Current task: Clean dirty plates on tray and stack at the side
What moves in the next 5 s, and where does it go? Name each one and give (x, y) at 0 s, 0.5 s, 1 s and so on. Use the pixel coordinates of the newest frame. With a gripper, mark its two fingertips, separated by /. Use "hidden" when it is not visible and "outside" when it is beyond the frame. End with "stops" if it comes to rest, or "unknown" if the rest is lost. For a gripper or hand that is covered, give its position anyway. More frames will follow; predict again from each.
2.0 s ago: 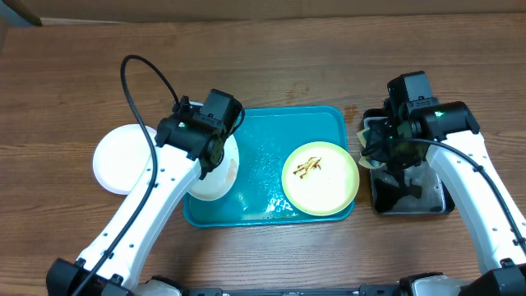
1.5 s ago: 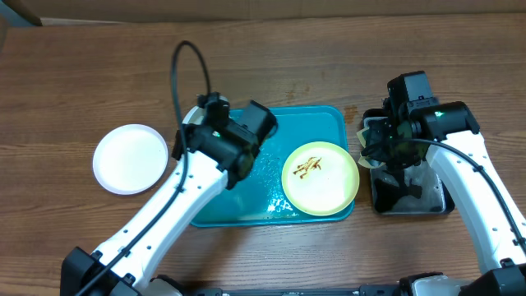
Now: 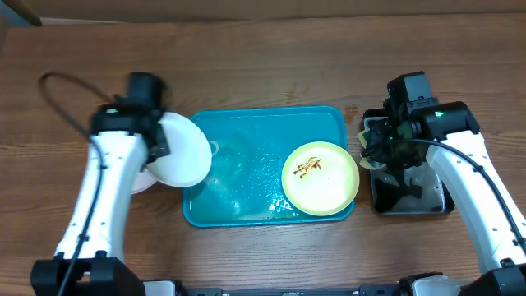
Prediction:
white plate: (174, 150) (128, 143) (124, 147) (131, 159) stops
yellow plate: (321, 178) (321, 178) (321, 178) (321, 178) (321, 178) (321, 178) (320, 179) (317, 180) (296, 175) (270, 163) (266, 160)
yellow and green sponge: (371, 150) (371, 152) (372, 152) (372, 152) (393, 155) (405, 157) stops
robot's left gripper: (136, 156)/(136, 156) (89, 166)/(89, 166) (91, 170)/(96, 165) (108, 164)/(124, 149) (208, 164)/(240, 160) (272, 196)/(305, 198) (273, 197)/(302, 193) (281, 201)/(291, 200) (260, 189)/(260, 189) (216, 150)/(225, 148) (224, 192)/(257, 178)
robot's right gripper: (377, 154)/(378, 154) (378, 156)/(378, 156) (378, 157)/(378, 157) (378, 157)/(378, 157) (402, 159)/(402, 159) (413, 161)/(414, 161) stops

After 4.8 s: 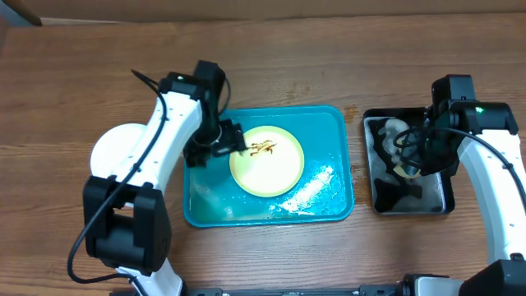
yellow plate: (266, 161) (265, 159) (264, 156) (263, 156) (263, 156) (265, 158) (273, 165) (271, 169) (265, 173) stops
yellow and green sponge: (405, 159) (405, 159) (405, 160) (405, 160) (405, 160) (405, 159) (406, 158) (405, 152) (398, 152) (390, 166) (384, 166)
robot's left gripper: (207, 166)/(241, 155) (254, 209)/(279, 195) (264, 207)/(285, 190) (268, 207)/(287, 191) (263, 197)/(282, 179) (262, 199)/(272, 190) (255, 197)/(255, 197) (240, 189)/(240, 189) (230, 187)/(230, 187) stops
robot's right gripper: (413, 163)/(414, 163) (413, 163)/(413, 163) (413, 163)/(413, 164) (413, 163)/(414, 164) (413, 163)/(414, 164) (413, 164)/(414, 164) (413, 164)/(414, 164) (413, 153)/(413, 153) (403, 156)/(403, 156) (394, 168)/(394, 169) (389, 168)/(389, 168)

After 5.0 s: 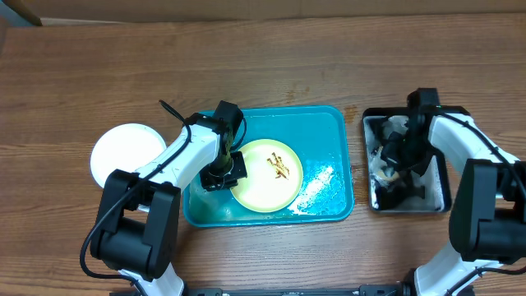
yellow plate: (265, 176) (265, 177) (265, 177) (265, 177) (265, 177) (265, 177) (265, 177) (275, 181) (281, 183) stops
yellow and green sponge: (384, 166) (368, 155) (376, 163) (392, 164) (392, 161) (393, 159) (357, 152) (293, 158) (282, 169) (296, 176) (307, 175)
black tub of soapy water: (406, 160) (387, 151) (394, 160) (407, 167) stops
robot's left gripper: (230, 187)/(230, 187) (230, 187)/(230, 187) (230, 187)/(230, 187) (230, 187)/(230, 187) (230, 187)/(230, 187) (230, 187)/(230, 187) (230, 187)/(230, 187) (240, 186)/(240, 186) (246, 189)/(246, 189) stops
robot's right gripper: (389, 168)/(389, 168) (374, 163)/(374, 164) (382, 170)/(382, 170) (395, 167)/(395, 167) (396, 168)/(396, 168) (407, 172)/(407, 172) (359, 157)/(360, 157) (292, 162)/(292, 162) (284, 175)/(284, 175) (298, 184)/(298, 184) (312, 180)/(312, 180)

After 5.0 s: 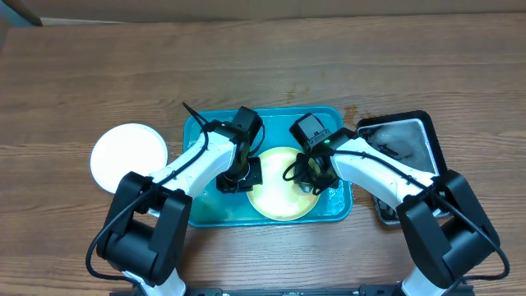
yellow plate: (283, 183) (286, 183) (286, 185) (286, 185) (286, 185) (288, 186) (288, 187) (274, 187) (241, 173) (226, 159) (230, 146)
yellow and green sponge: (307, 175) (312, 173) (316, 153) (305, 148) (298, 154) (306, 166) (321, 161) (360, 150) (396, 148) (401, 149) (401, 149)
robot's left gripper: (246, 191)/(246, 191) (249, 192)/(249, 192) (248, 195)/(248, 195) (248, 195)/(248, 194) (248, 195)/(248, 195) (250, 193)/(250, 193) (249, 196)/(249, 196) (239, 196)/(239, 196) (206, 171)/(206, 171) (192, 157)/(192, 157) (205, 147)/(205, 147)
robot's right gripper: (312, 180)/(312, 180) (320, 178)/(321, 178) (328, 158)/(328, 158) (305, 149)/(305, 149) (295, 158)/(295, 158) (321, 176)/(321, 176) (330, 167)/(331, 167) (372, 152)/(372, 152) (409, 153)/(411, 153) stops

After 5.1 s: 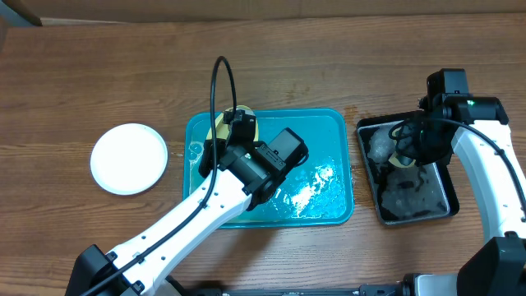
yellow plate: (232, 144) (228, 139) (215, 146) (190, 153) (163, 156) (135, 158) (129, 159) stops
yellow and green sponge: (401, 149) (401, 149) (401, 149) (401, 149) (401, 147) (401, 144) (393, 150) (385, 156) (382, 157) (379, 158) (384, 160)
robot's left gripper: (206, 144)/(206, 144) (203, 140)/(203, 140) (201, 140)/(201, 140) (149, 158)/(149, 158) (98, 165)/(98, 165) (96, 181)/(119, 155) (143, 181)/(170, 161) (154, 179)/(183, 162) stops
robot's right gripper: (407, 153)/(408, 153) (407, 153)/(408, 153) (407, 153)/(408, 153) (407, 153)/(408, 154) (407, 153)/(408, 154) (406, 151)/(409, 152) (400, 145)/(403, 146) (383, 162)/(386, 163) (382, 162)/(383, 162) (381, 163)/(381, 164) (378, 163)/(378, 163)

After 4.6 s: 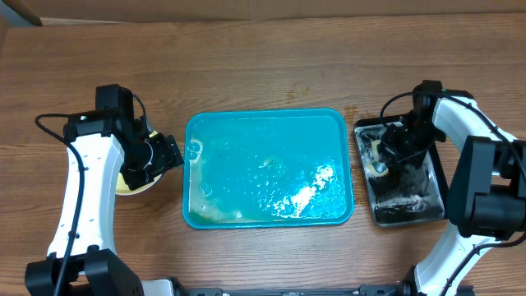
yellow and green sponge: (379, 159) (385, 161) (392, 163) stops
robot's left gripper: (154, 179)/(182, 163) (154, 180)/(182, 164) (154, 180)/(182, 164) (154, 180)/(183, 164) (164, 175)/(203, 165) (171, 188)/(213, 184) (162, 190)/(207, 191) (156, 198)/(203, 200) stops
robot's right gripper: (382, 165)/(383, 166) (376, 159)/(377, 159) (392, 161)/(395, 162) (380, 147)/(419, 160) (377, 122)/(418, 134) (382, 137)/(424, 150) (395, 168)/(440, 179) (399, 175)/(444, 185) (399, 175)/(444, 185) (415, 181)/(463, 186) (410, 171)/(457, 167)

